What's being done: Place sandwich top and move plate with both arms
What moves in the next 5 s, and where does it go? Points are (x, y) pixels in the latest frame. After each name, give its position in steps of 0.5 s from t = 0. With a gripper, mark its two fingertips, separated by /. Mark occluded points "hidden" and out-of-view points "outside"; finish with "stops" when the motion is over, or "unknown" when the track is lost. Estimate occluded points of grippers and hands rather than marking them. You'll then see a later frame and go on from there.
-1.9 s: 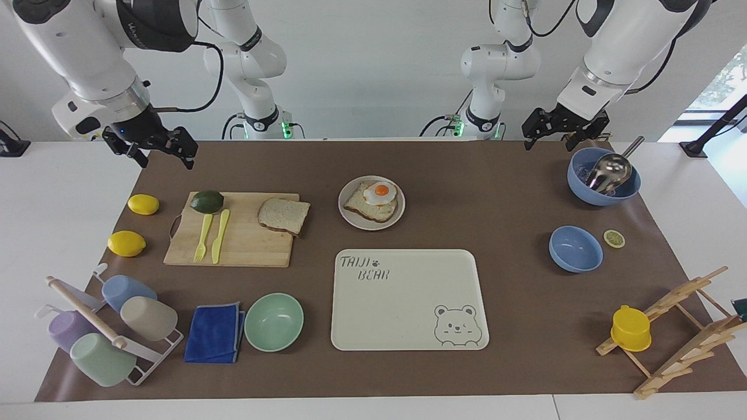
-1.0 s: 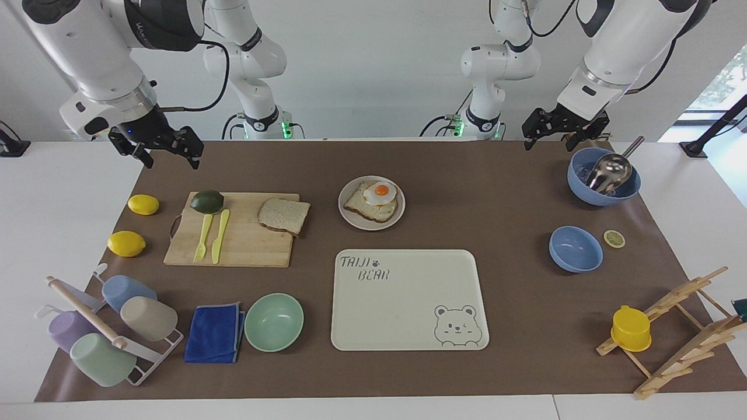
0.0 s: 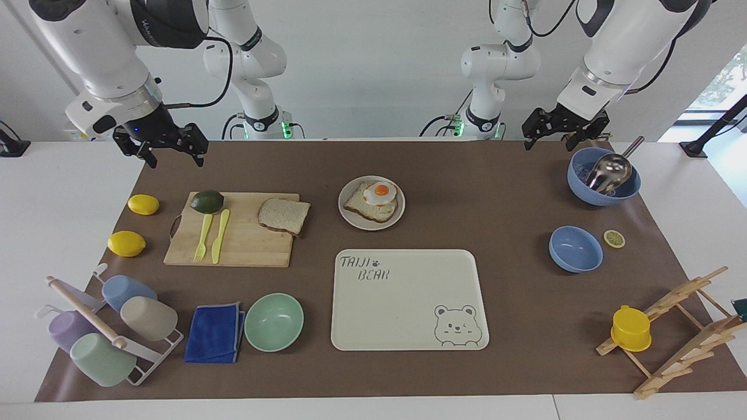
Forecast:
plain bread slice: (284, 216) (284, 216) (284, 216) (284, 216) (283, 215) (282, 215) (281, 215) (306, 211) (342, 199) (365, 194) (370, 198)
robot's right gripper: (159, 166)/(203, 164) (265, 202)/(303, 203) (302, 229)/(334, 236) (292, 225)/(321, 232) (290, 220)/(315, 226) (288, 217)/(312, 224) (291, 214)/(304, 217) (308, 208)/(312, 209) (361, 185)/(364, 185) (379, 185)/(382, 185) (383, 189)/(395, 190)

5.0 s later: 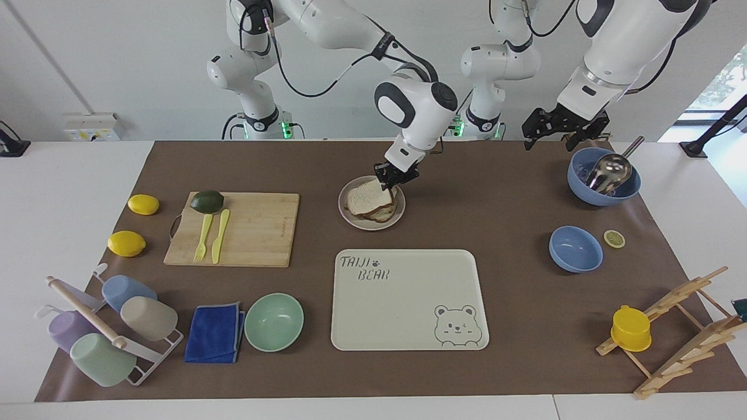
robot's left gripper: (530, 146)/(568, 147) (532, 149)/(571, 148) (492, 167)/(528, 168) (438, 189)/(470, 193) (417, 202)/(447, 206) (403, 204)/(430, 206) (400, 203)/(424, 205) (399, 202)/(422, 204) (397, 201)/(416, 203) (397, 201)/(412, 202) (396, 202)/(407, 203)
robot's right gripper: (383, 189)/(395, 190) (315, 190)/(351, 193) (209, 164)/(250, 169) (174, 162)/(216, 166) (162, 162)/(205, 162) (145, 159)/(188, 160) (146, 158)/(188, 159) (138, 161)/(181, 161) stops

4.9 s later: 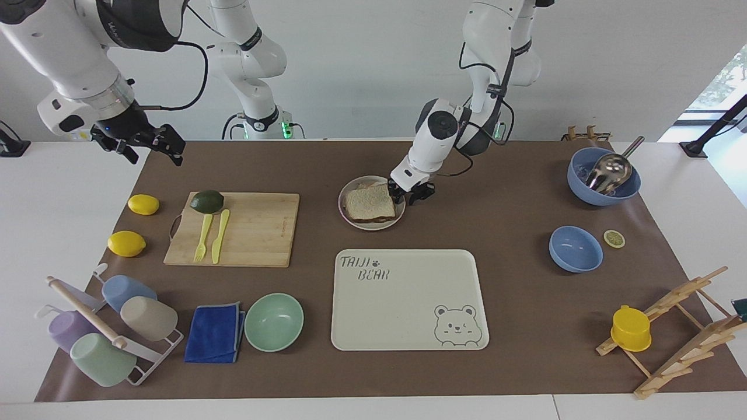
plain bread slice: (371, 203) (373, 204) (376, 205) (375, 206) (378, 212) (393, 256) (406, 290) (411, 298) stops
round white plate: (371, 203) (373, 203) (377, 203) (377, 205) (379, 211) (394, 254) (406, 288) (410, 297) stops
bread slice with fried egg: (371, 201) (373, 201) (376, 202) (376, 203) (379, 210) (394, 251) (405, 282) (409, 290) stops
robot's left gripper: (395, 202)/(408, 203) (399, 202)/(403, 203) (404, 202)/(406, 203) (405, 200)/(407, 200) (409, 205)/(411, 206) (427, 248)/(429, 248) (442, 283)/(444, 283) (443, 285)/(448, 285) (442, 282)/(470, 282) (505, 240)/(540, 239) (535, 173)/(574, 171)
robot's right gripper: (136, 160)/(178, 162) (137, 160)/(178, 162) (137, 160)/(178, 162) (137, 160)/(179, 162) (138, 159)/(180, 161) (141, 159)/(182, 161) (147, 156)/(190, 157) stops

